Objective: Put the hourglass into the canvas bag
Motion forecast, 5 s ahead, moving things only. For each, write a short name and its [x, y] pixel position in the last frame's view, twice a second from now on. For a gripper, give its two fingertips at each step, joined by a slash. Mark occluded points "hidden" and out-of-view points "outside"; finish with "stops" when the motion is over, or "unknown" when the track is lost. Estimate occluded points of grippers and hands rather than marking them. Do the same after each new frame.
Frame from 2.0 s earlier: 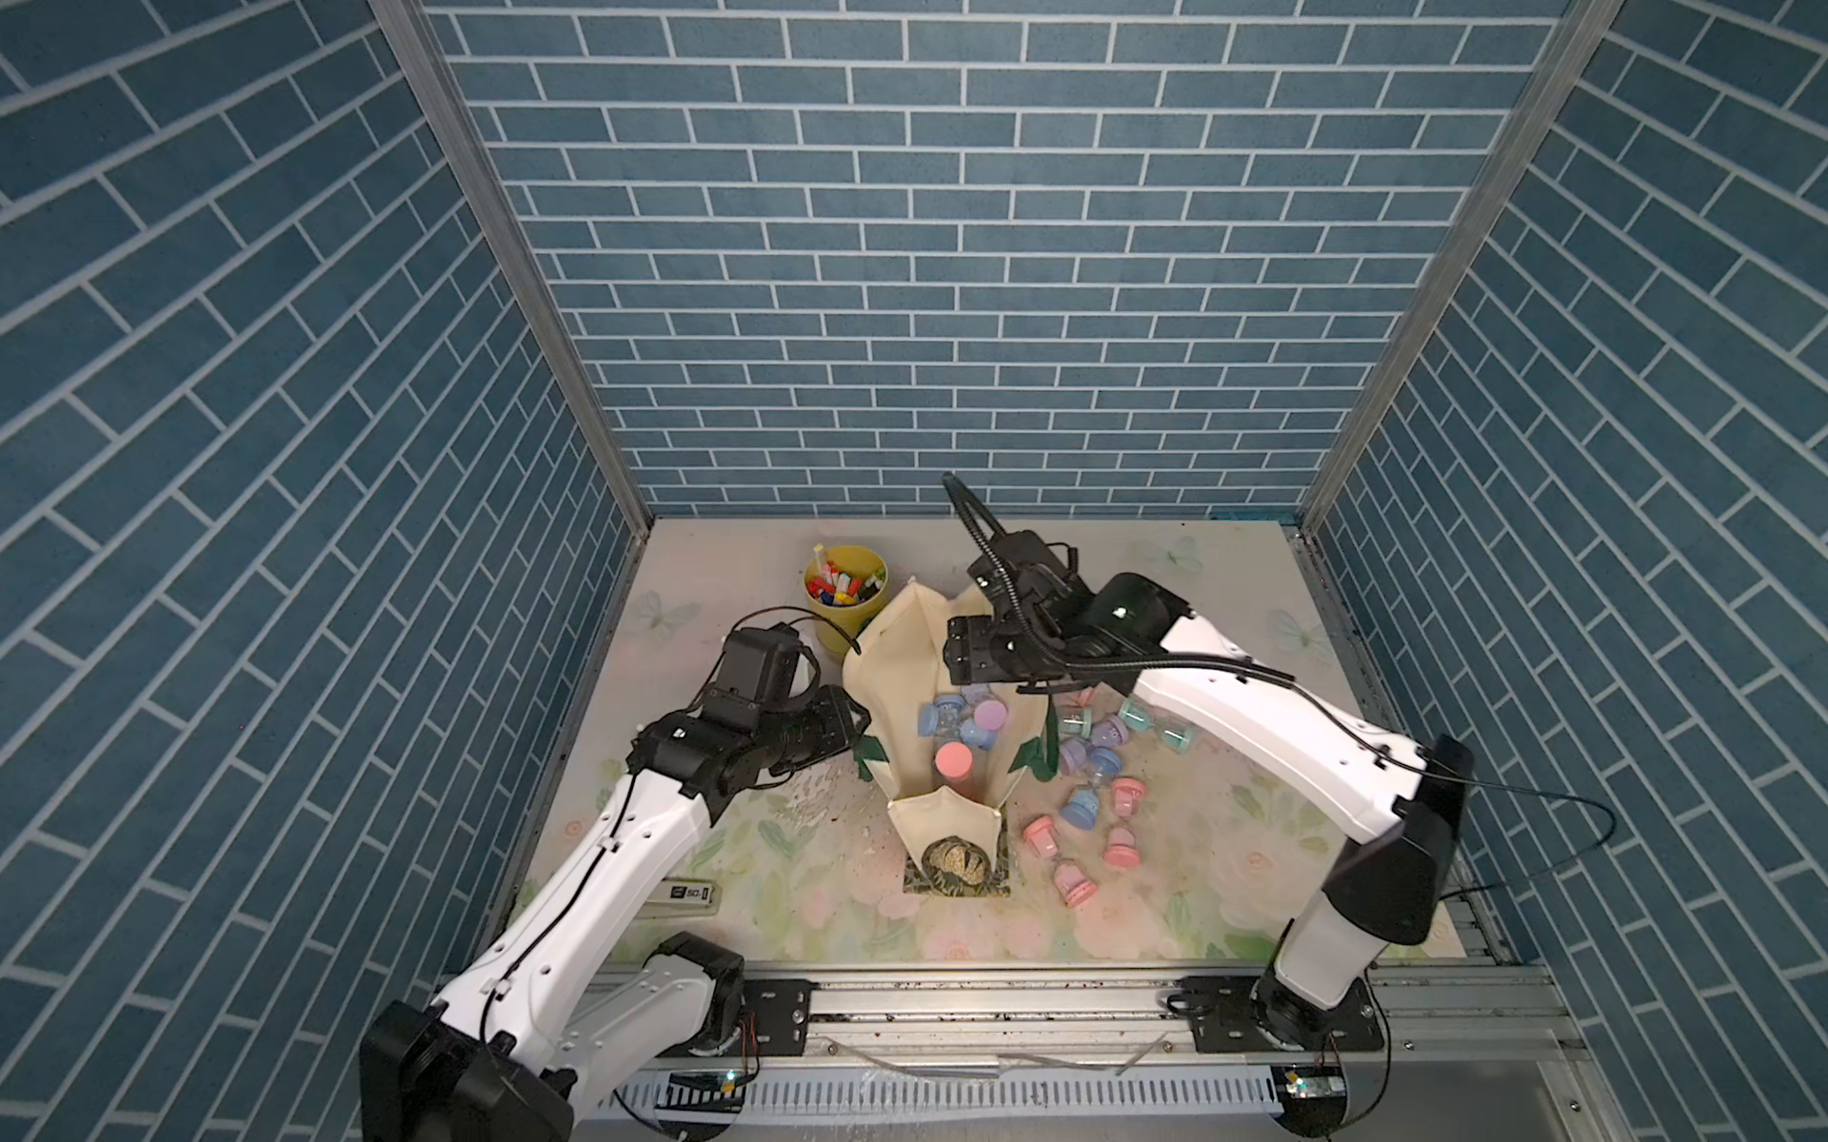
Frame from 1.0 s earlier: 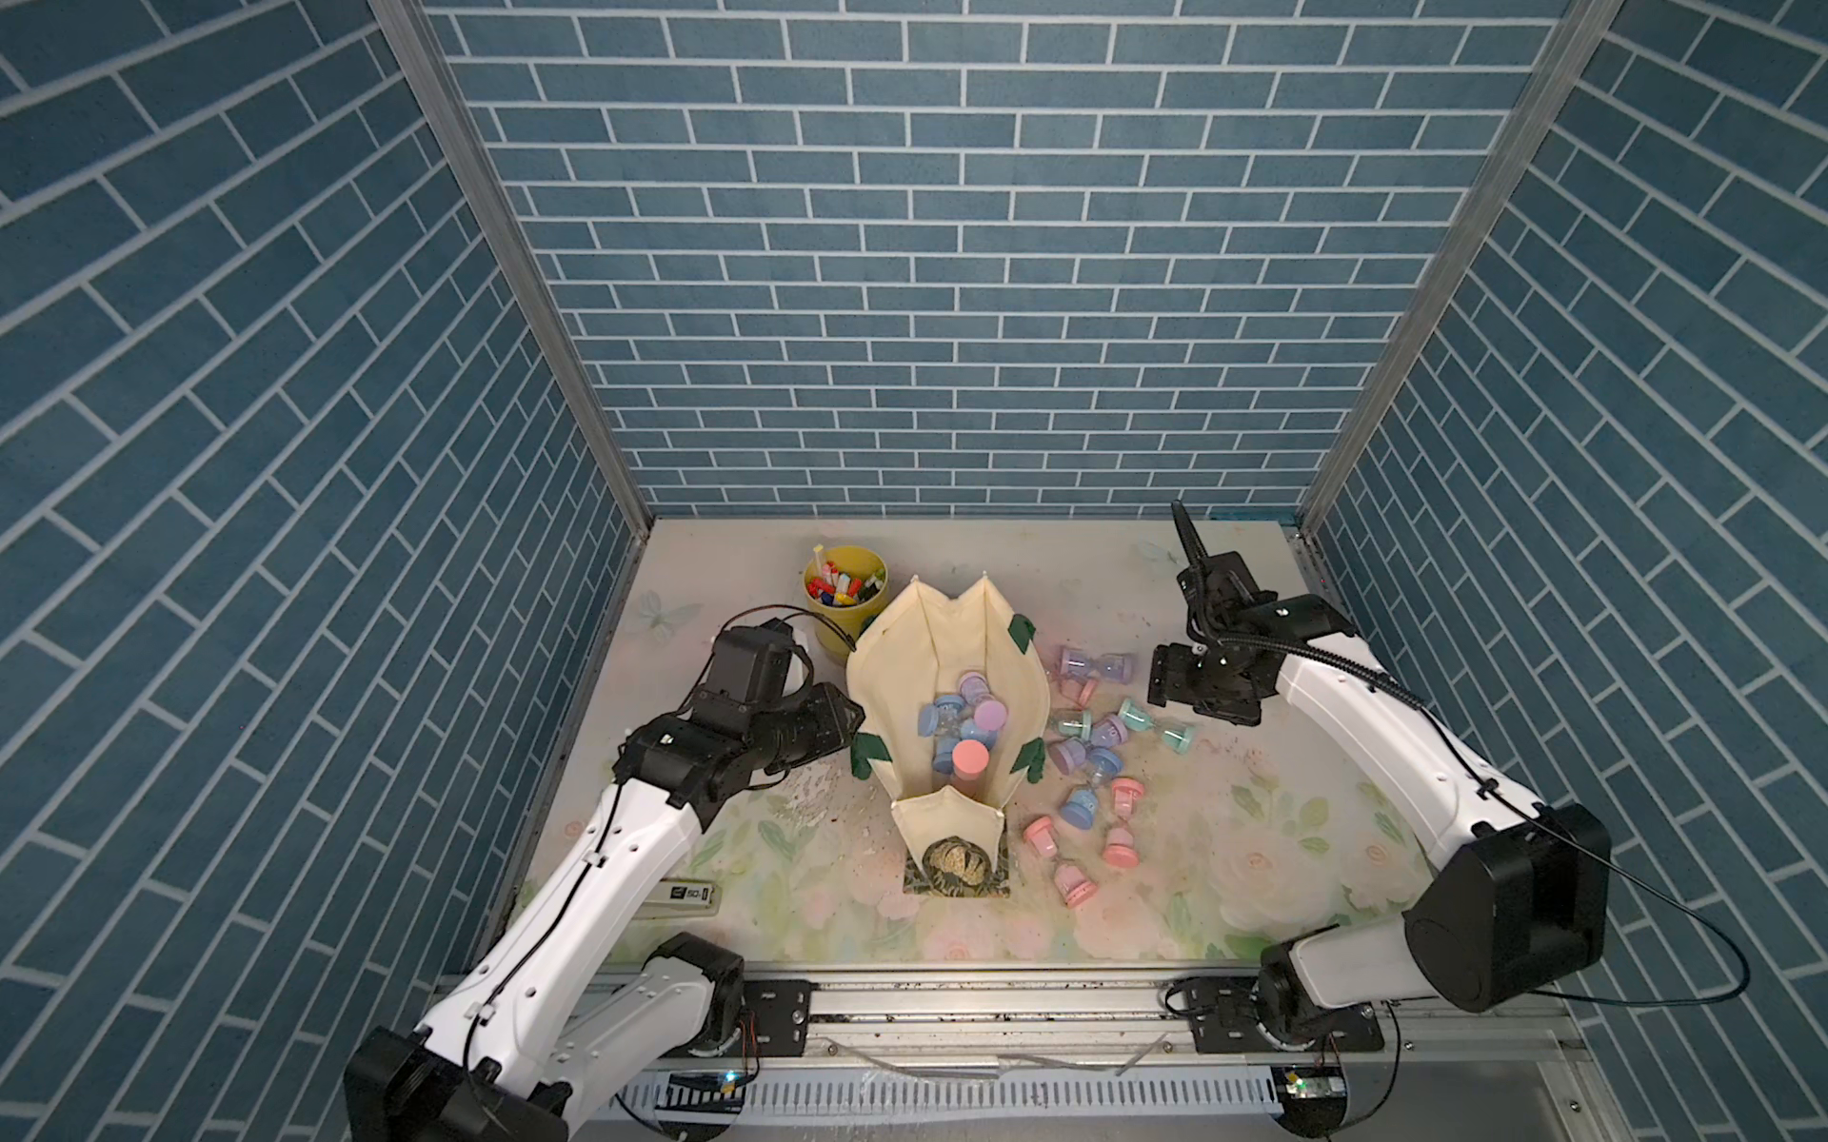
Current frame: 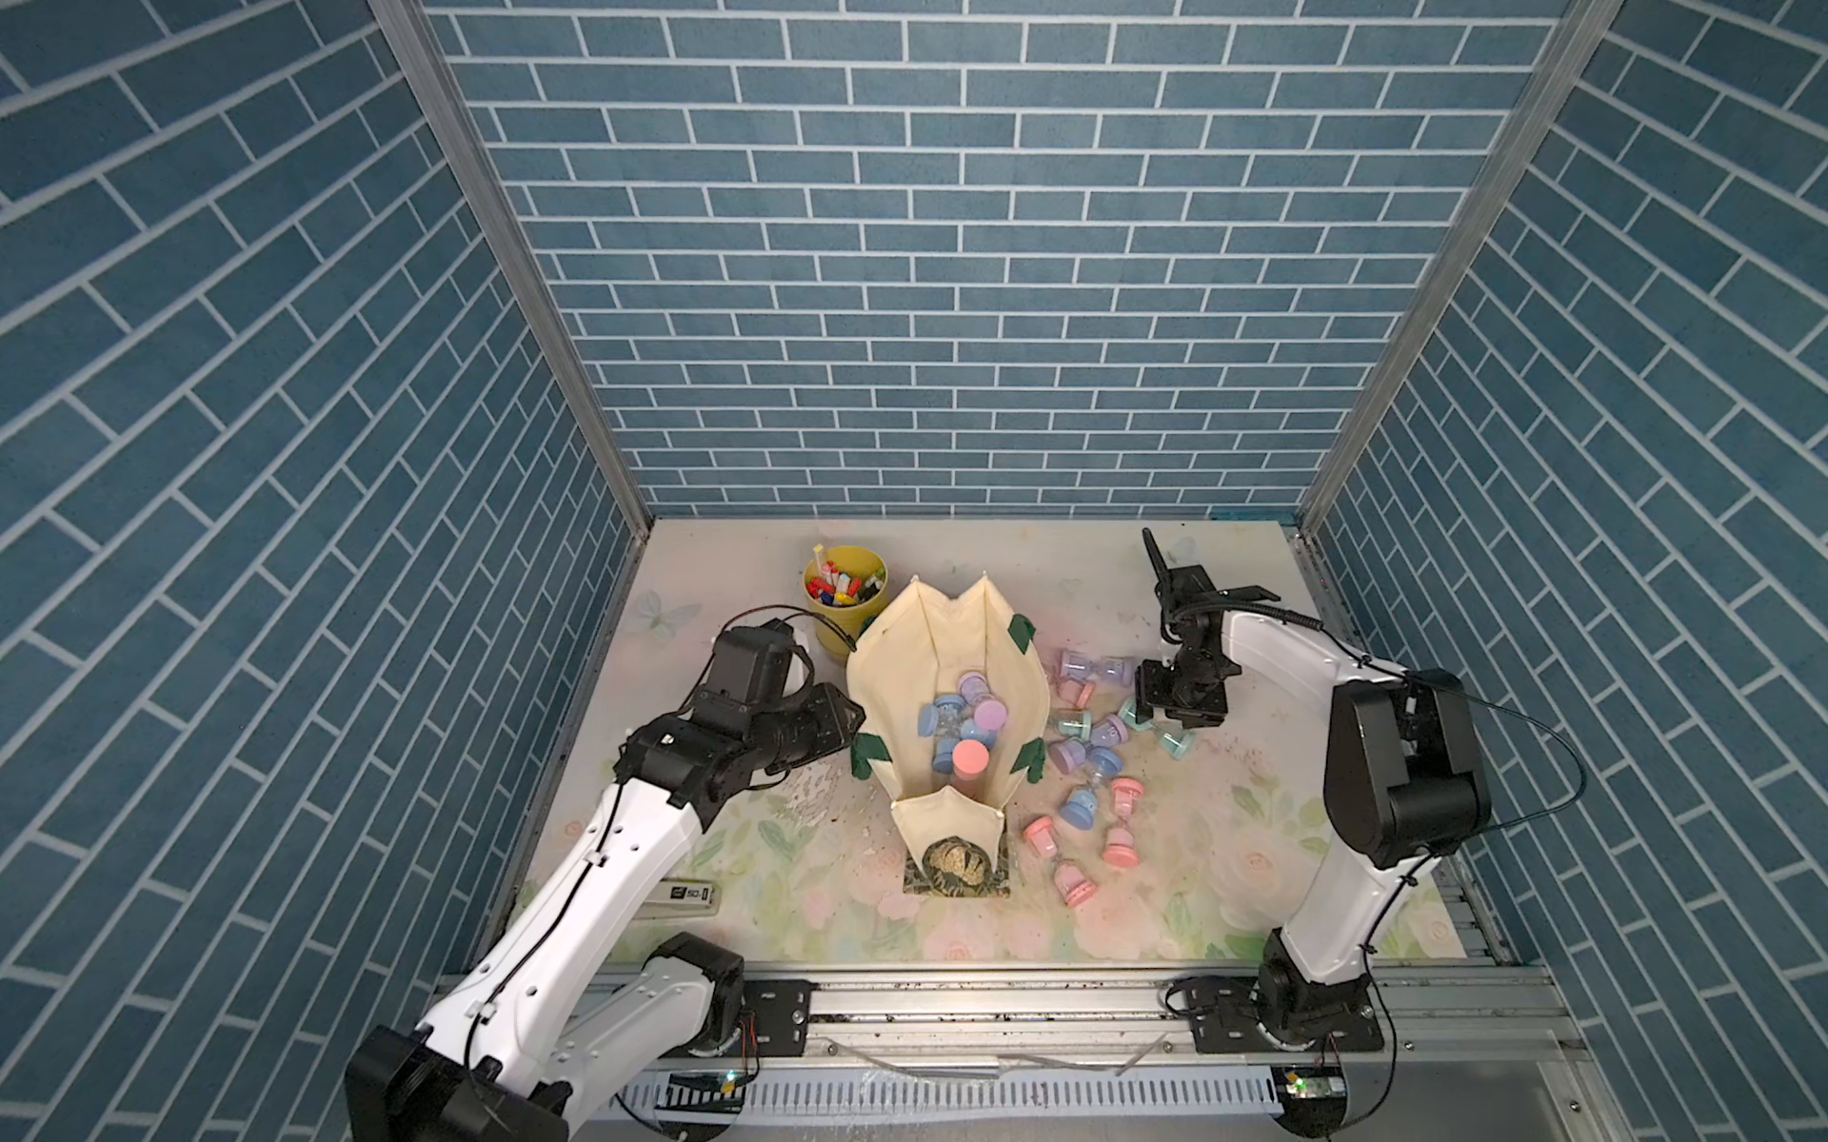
teal hourglass: [1154, 728] [1160, 734] [1164, 738] [1177, 726] [1139, 665] [1086, 661] [1034, 673] [982, 686] [976, 709] stops
right gripper: [1140, 722]/[1171, 717] [1145, 739]/[1174, 728] [1152, 744]/[1176, 738] [1163, 731]/[1184, 723] [1124, 676]/[1140, 660] [1072, 671]/[1088, 656] [1020, 681]/[1038, 669] [967, 692]/[987, 683] [961, 714]/[981, 706] [958, 722]/[980, 713] [949, 719]/[971, 701]

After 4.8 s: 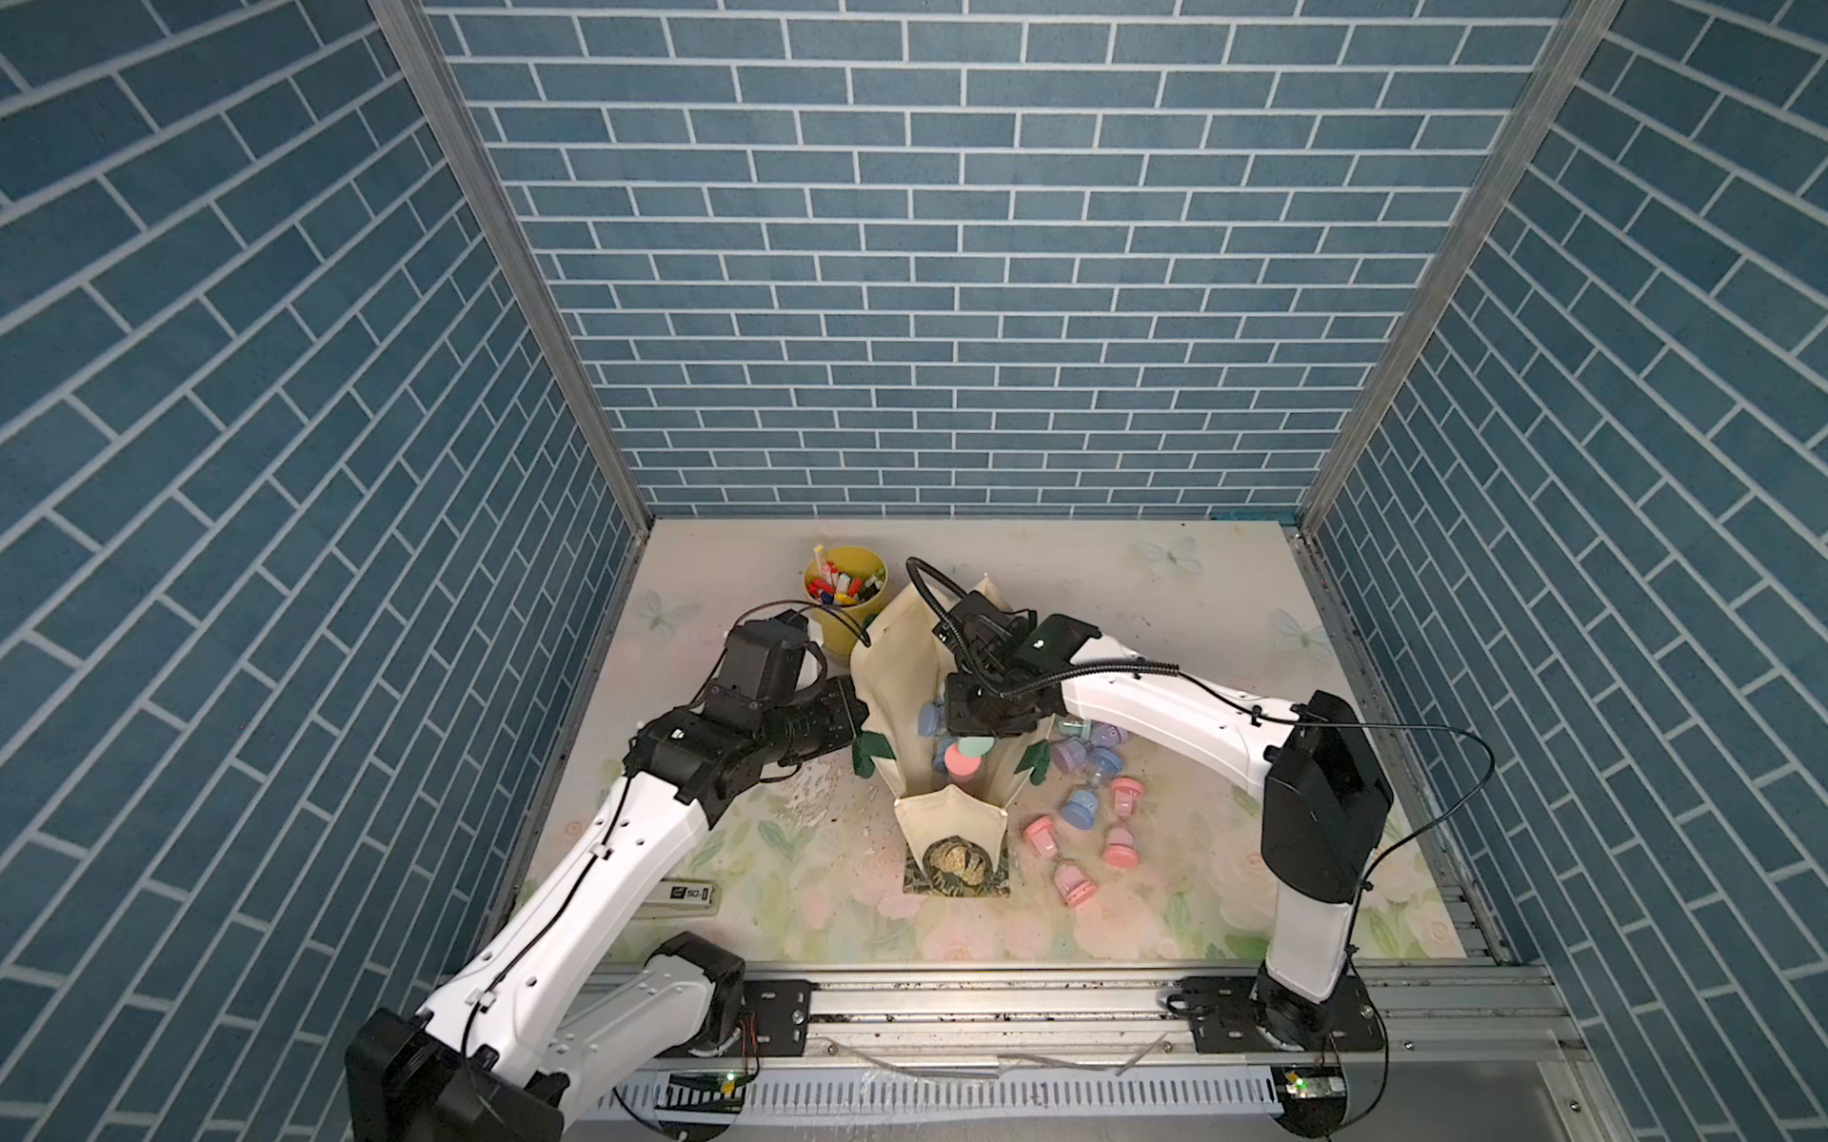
purple hourglass: hidden hidden hidden [1097, 668] [1097, 668] [1097, 666] [1113, 654] [1135, 662] [1151, 642] [1088, 626] [1000, 640]
right gripper: [954, 722]/[983, 714] [943, 714]/[954, 682] [991, 677]/[997, 640] [1090, 677]/[1096, 642] [1092, 665]/[1102, 638] [1081, 667]/[1099, 648] [1096, 661]/[1120, 646] [1120, 669]/[1144, 659] [1135, 652]/[1154, 640] [1069, 637]/[1088, 623] [981, 653]/[1001, 638]

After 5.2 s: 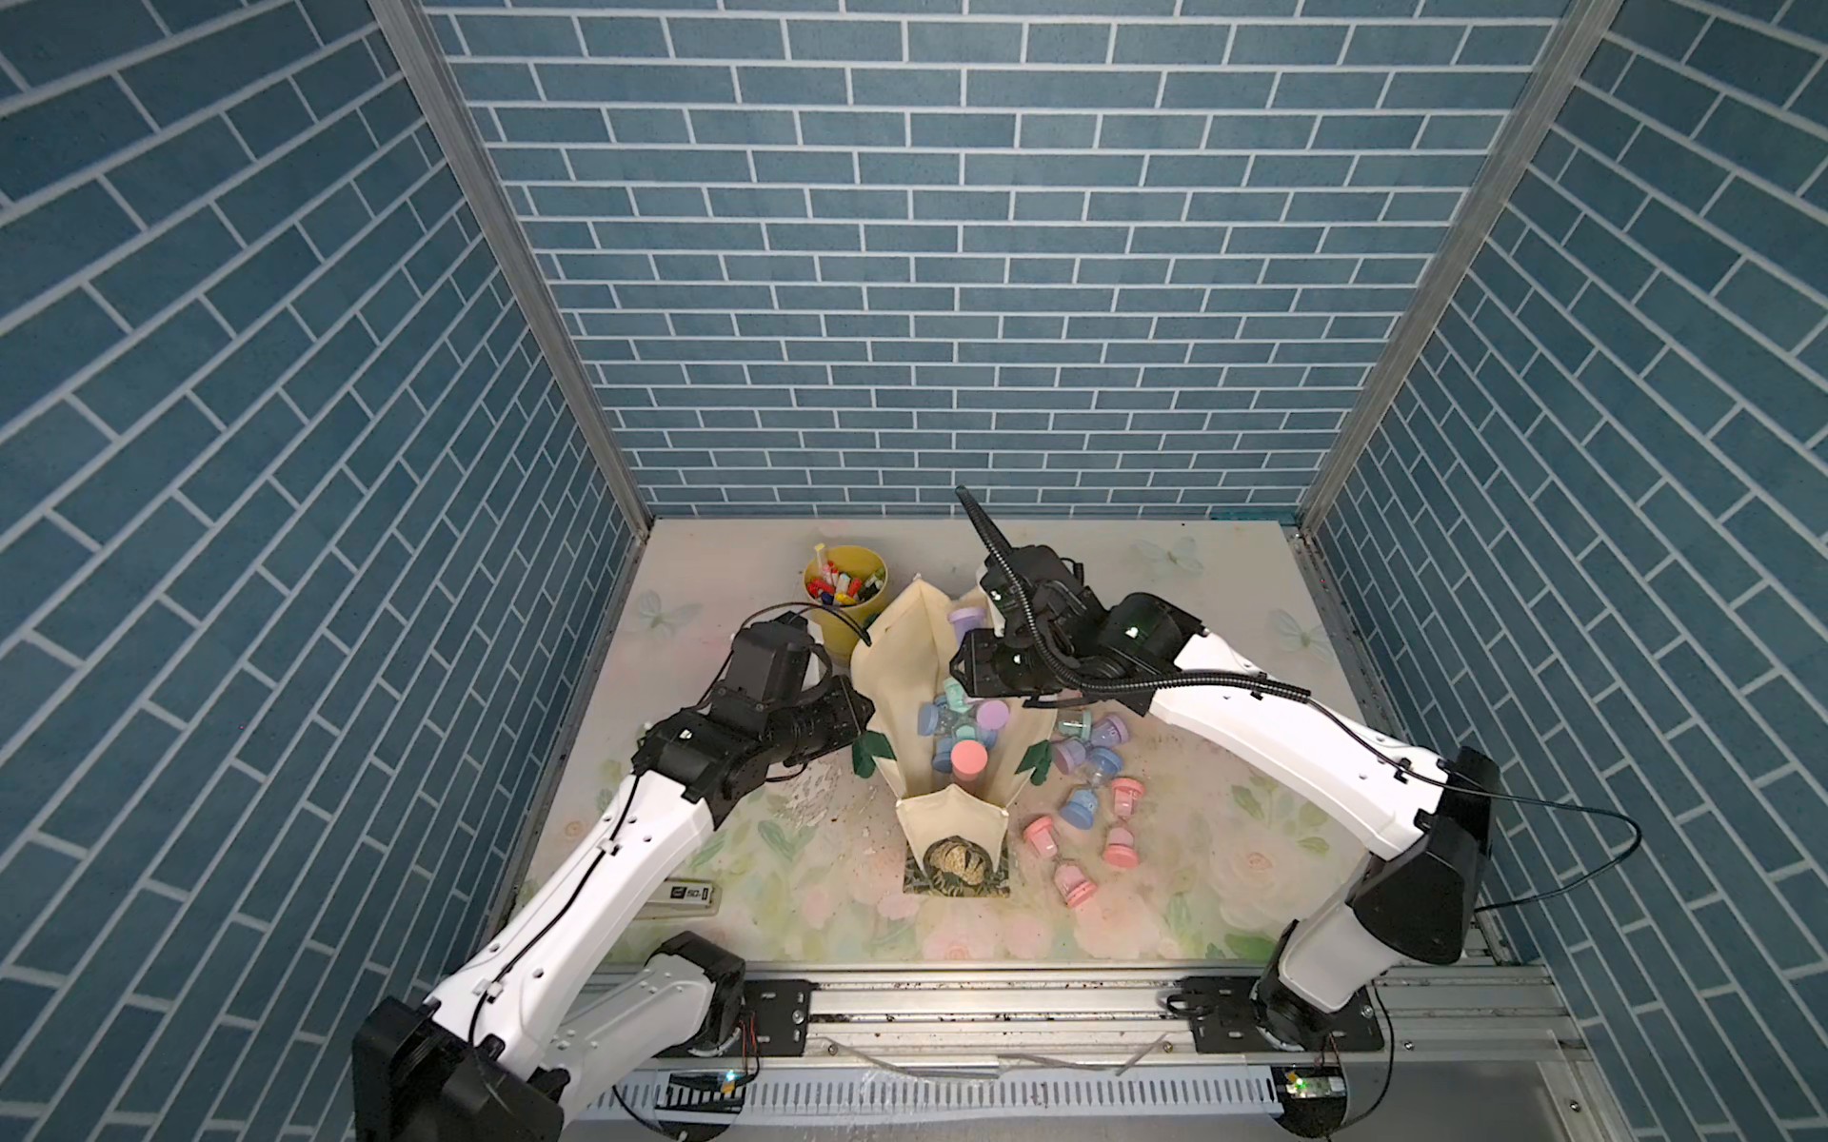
purple hourglass: [971, 651] [953, 683] [945, 708] [945, 724] [945, 739] [938, 752] stops
right gripper: [954, 665]/[974, 651] [938, 692]/[958, 680] [931, 714]/[954, 706] [931, 728]/[956, 721] [931, 742]/[957, 736] [927, 720]/[945, 699] [994, 721]/[1005, 689] [1108, 742]/[1114, 705] [1106, 792]/[1128, 773] [1105, 826]/[1137, 818] [1107, 830]/[1136, 825]

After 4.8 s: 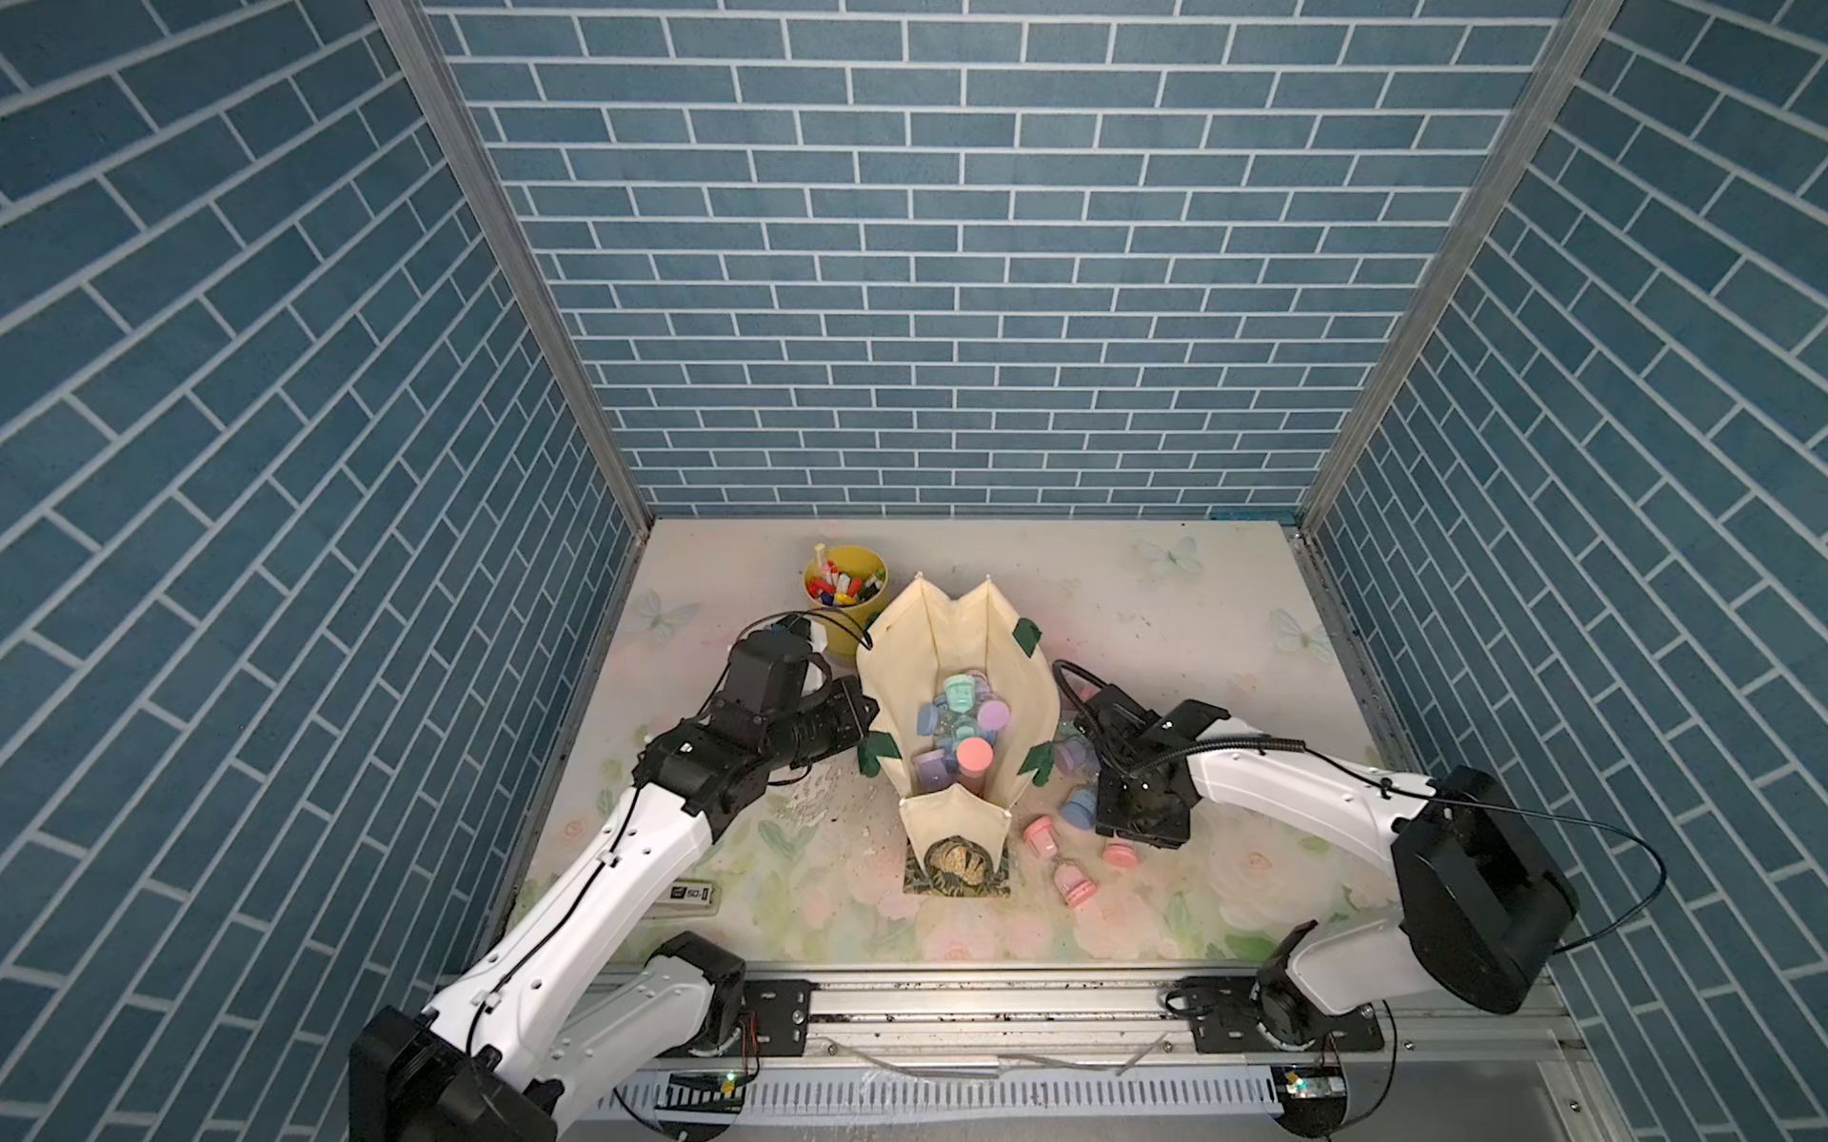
pink hourglass: [1123, 822] [1123, 822] [1127, 818] [1133, 755] [1107, 701] [1069, 660] [1017, 651] [974, 652] [952, 671] [944, 695] [943, 718]
right gripper: [1105, 831]/[1137, 825] [1110, 828]/[1134, 825] [1113, 823]/[1136, 821] [1116, 765]/[1137, 755] [1088, 717]/[1108, 702] [1050, 680]/[1069, 663] [999, 669]/[1019, 654] [957, 668]/[978, 654] [936, 685]/[959, 671] [931, 705]/[954, 694] [931, 717]/[954, 706]

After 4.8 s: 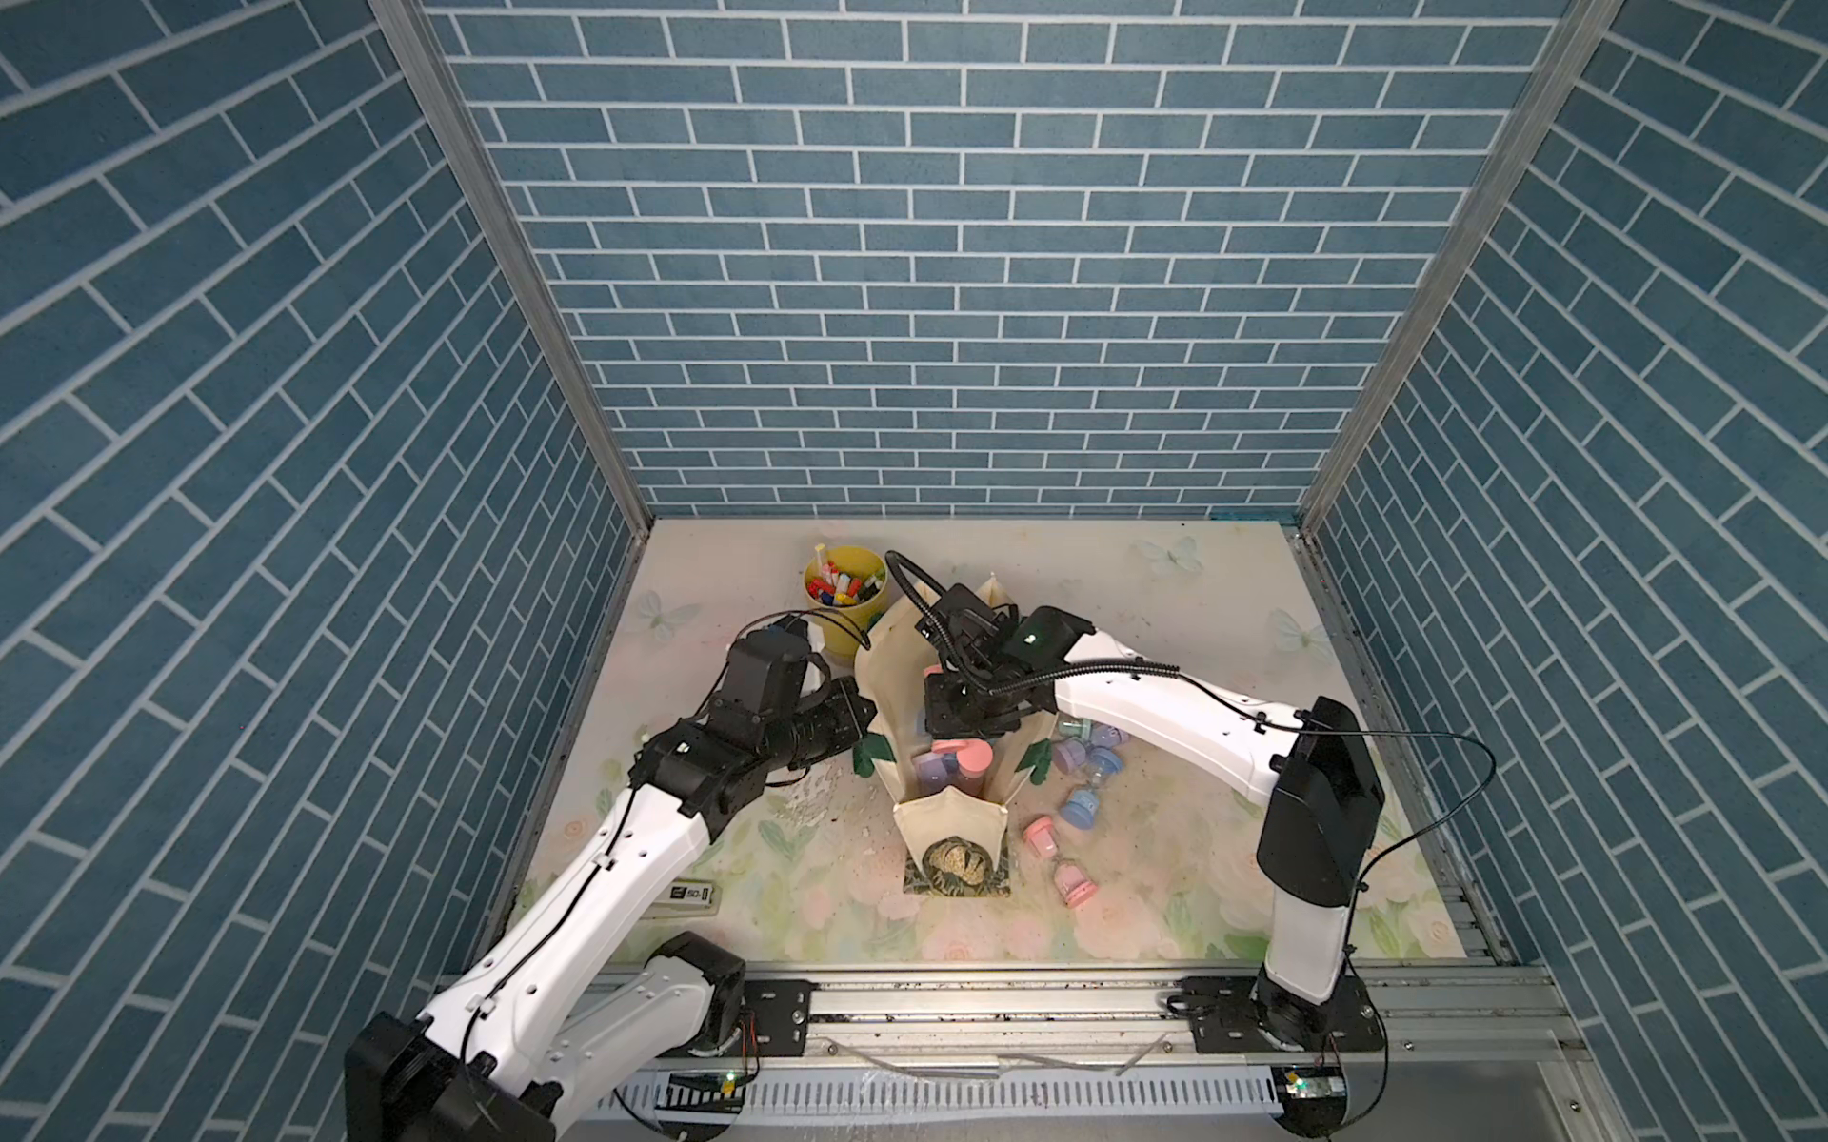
pink hourglass: [943, 711] [943, 729] [943, 747] stops
blue hourglass: [1091, 785] [1091, 785] [1091, 785] [1091, 785] [1091, 785] [1092, 787] [1094, 790] [1095, 791] [1109, 765] [1124, 693] [1085, 642]
right gripper: [931, 717]/[954, 708] [930, 718]/[953, 703] [929, 719]/[951, 698] [984, 702]/[991, 666] [1078, 755]/[1094, 727] [1088, 775]/[1112, 759] [1077, 788]/[1109, 784] [1080, 791]/[1103, 791] [1095, 768]/[1117, 765] [1106, 703]/[1126, 692] [1063, 653]/[1083, 639]

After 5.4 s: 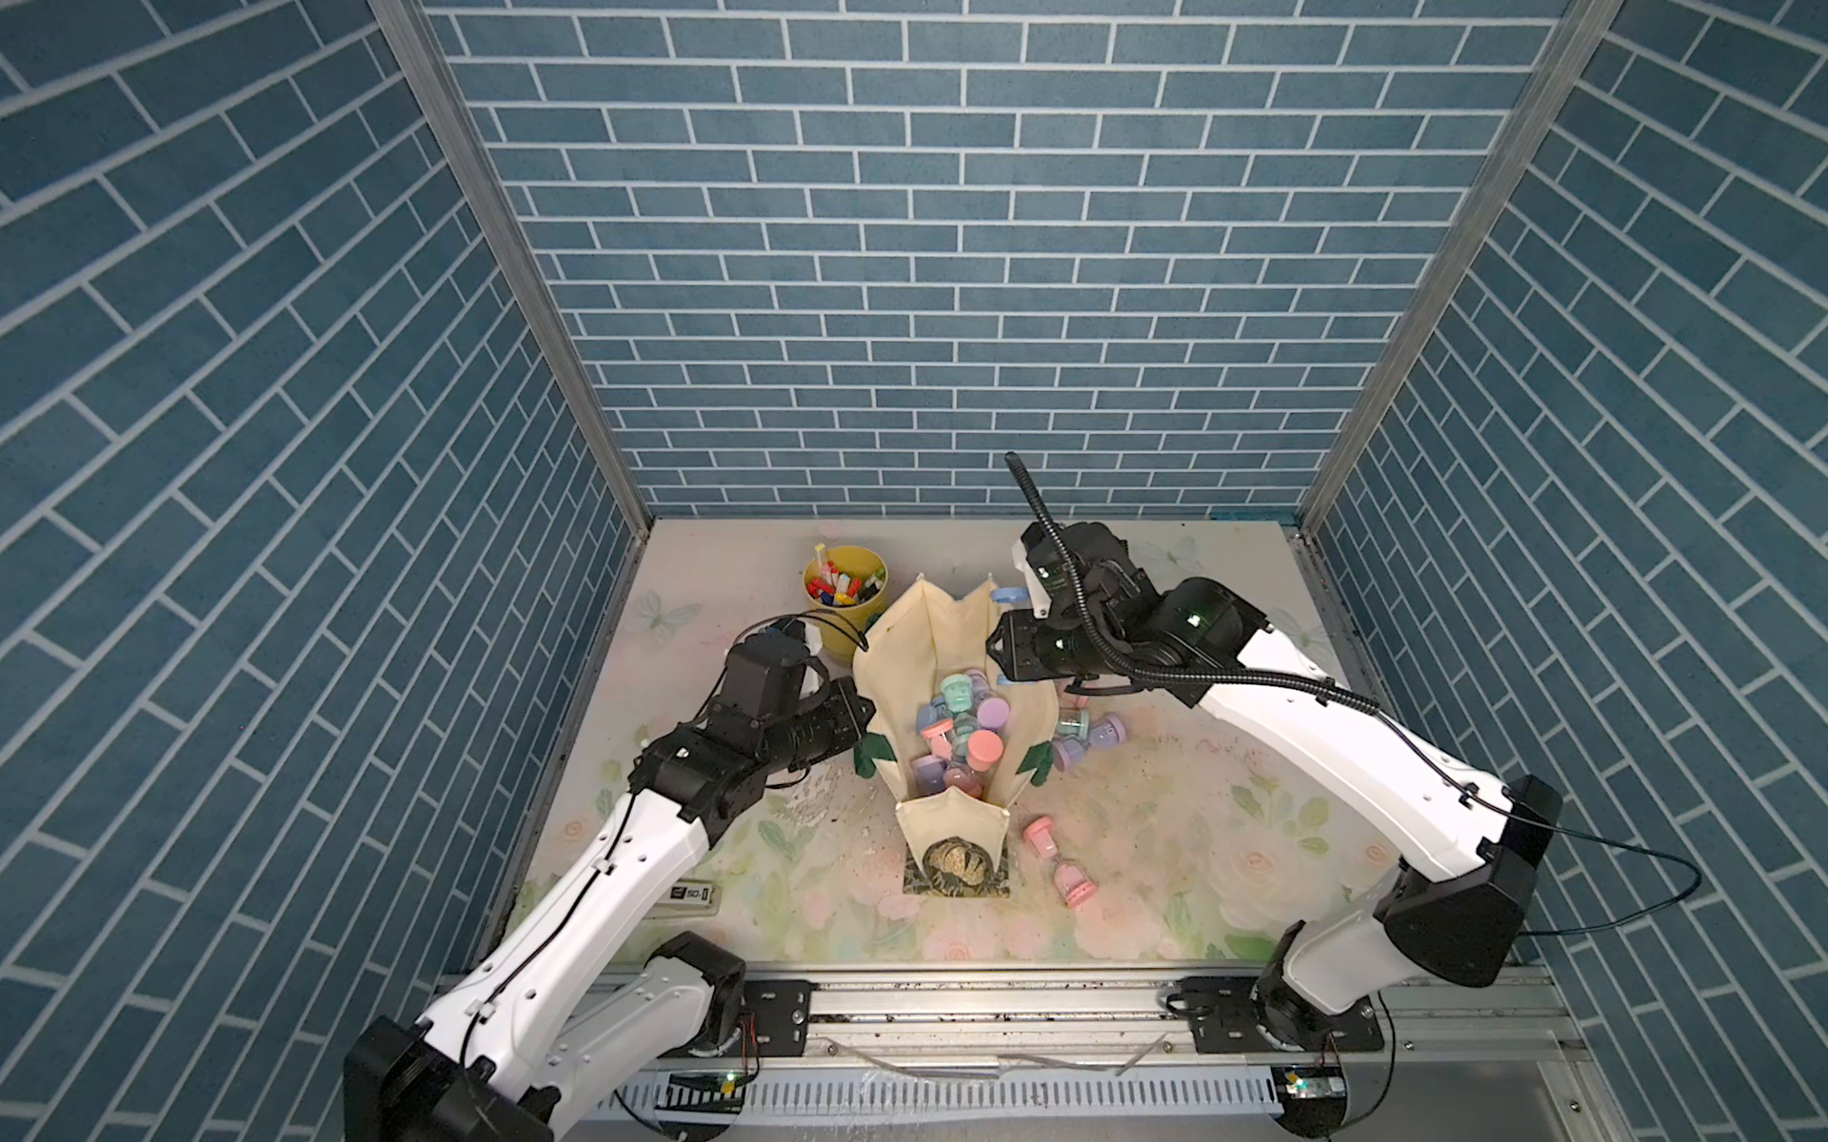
blue hourglass: [1017, 634] [999, 646] [990, 658] [979, 678] [971, 691] stops
right gripper: [997, 645]/[1017, 631] [982, 657]/[1002, 646] [973, 666]/[996, 655] [962, 683]/[985, 675] [954, 694]/[977, 685] [952, 699]/[974, 690] [947, 697]/[979, 684] [977, 660]/[979, 623] [1096, 710]/[1096, 670] [1076, 775]/[1088, 745] [1057, 840]/[1081, 819]

